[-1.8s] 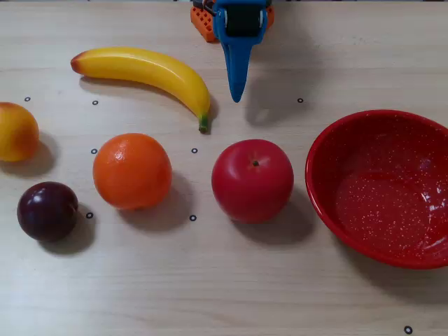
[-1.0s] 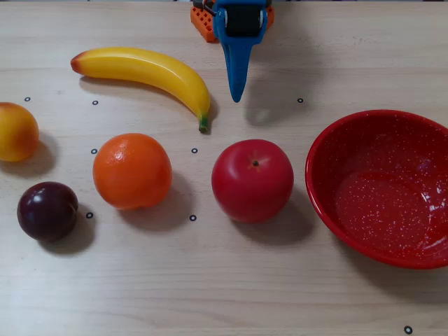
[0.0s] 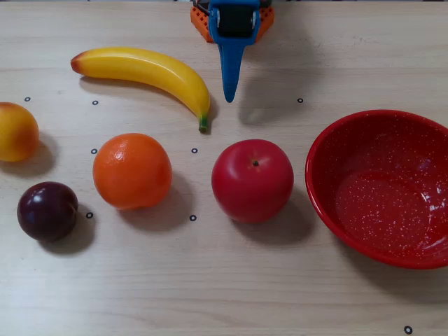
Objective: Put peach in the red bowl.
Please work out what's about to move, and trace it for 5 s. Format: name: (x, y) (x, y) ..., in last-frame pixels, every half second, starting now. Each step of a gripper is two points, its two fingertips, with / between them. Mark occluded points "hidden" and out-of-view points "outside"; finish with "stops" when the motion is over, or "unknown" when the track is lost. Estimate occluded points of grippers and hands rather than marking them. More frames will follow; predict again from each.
blue robot gripper: (229, 99)/(230, 102) (226, 87)/(227, 88) (210, 69)/(211, 71) (171, 58)/(172, 60) (111, 53)/(108, 53) (59, 49)/(52, 49) (29, 41)/(15, 49) (21, 49)/(1, 74) (21, 66)/(0, 105) (19, 80)/(0, 126) (22, 95)/(0, 143)

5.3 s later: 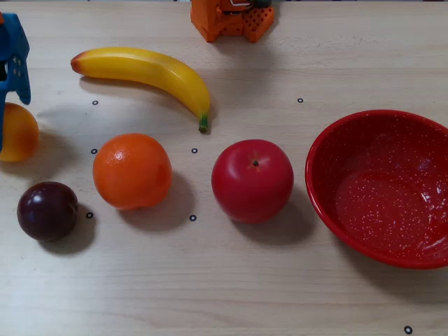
yellow-red peach: (9, 132) (9, 132) (10, 132) (10, 130) (10, 130) (10, 130) (11, 128) (11, 127) (11, 127) (9, 109) (5, 87)
blue robot gripper: (27, 104)/(0, 152) (25, 112)/(0, 161) (29, 116)/(0, 167) (27, 116)/(0, 167) (26, 116)/(0, 169) (25, 116)/(1, 170) (23, 114)/(2, 167) (23, 114)/(2, 167) (23, 114)/(4, 167) (22, 96)/(3, 146) (20, 74)/(2, 121)

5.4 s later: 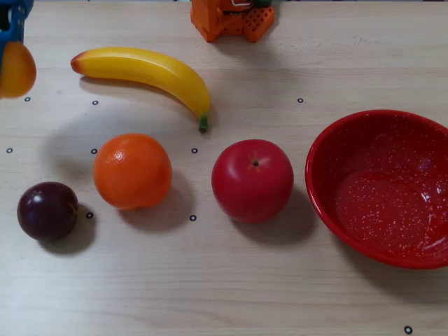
yellow-red peach: (3, 69) (47, 85) (155, 100) (287, 92) (407, 68) (424, 120) (395, 145) (400, 160) (415, 175) (416, 182) (416, 182)
blue robot gripper: (20, 56)/(0, 101) (60, 90)/(51, 126) (146, 108)/(180, 142) (259, 106)/(318, 130) (368, 98)/(426, 105) (384, 135)/(447, 149) (358, 151)/(436, 171) (348, 152)/(437, 171) (344, 151)/(441, 168) (335, 131)/(370, 138) (305, 89)/(315, 89)

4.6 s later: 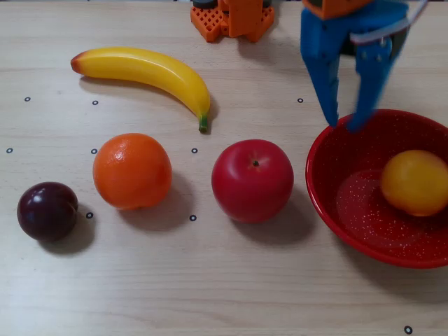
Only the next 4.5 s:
blue robot gripper: (333, 126)/(352, 131) (298, 80)/(306, 79) (251, 47)/(255, 47) (222, 32)/(223, 33) (222, 41)/(224, 42) (224, 57)/(225, 58) (225, 73)/(226, 74) (227, 89)/(228, 91) (227, 95)/(228, 97) (227, 95)/(228, 97)

